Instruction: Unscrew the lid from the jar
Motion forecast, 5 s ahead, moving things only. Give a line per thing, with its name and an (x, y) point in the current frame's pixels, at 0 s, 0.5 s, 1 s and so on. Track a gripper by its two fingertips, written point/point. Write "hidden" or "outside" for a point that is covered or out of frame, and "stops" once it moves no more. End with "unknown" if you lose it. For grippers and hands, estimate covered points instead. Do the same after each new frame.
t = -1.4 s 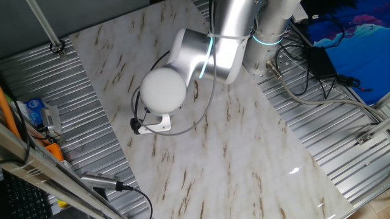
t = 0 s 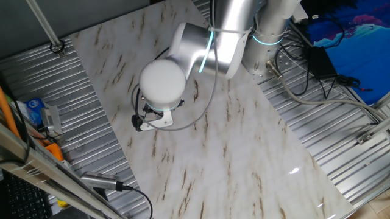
gripper: (174, 105)/(153, 110) (175, 102)/(154, 106) (172, 95)/(151, 100) (165, 92)/(151, 97) (159, 95)/(155, 96) (158, 96)/(158, 96) (157, 96)/(157, 96) (156, 95)/(156, 95) (140, 91)/(140, 91) (130, 93)/(130, 93) (133, 92)/(133, 92)

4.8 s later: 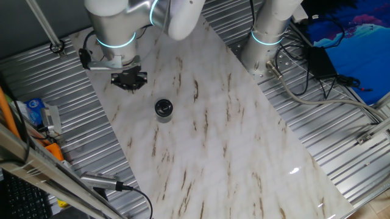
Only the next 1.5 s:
gripper: (133, 92)/(133, 92) (133, 92)/(133, 92) (131, 90)/(131, 90) (113, 85)/(113, 85)

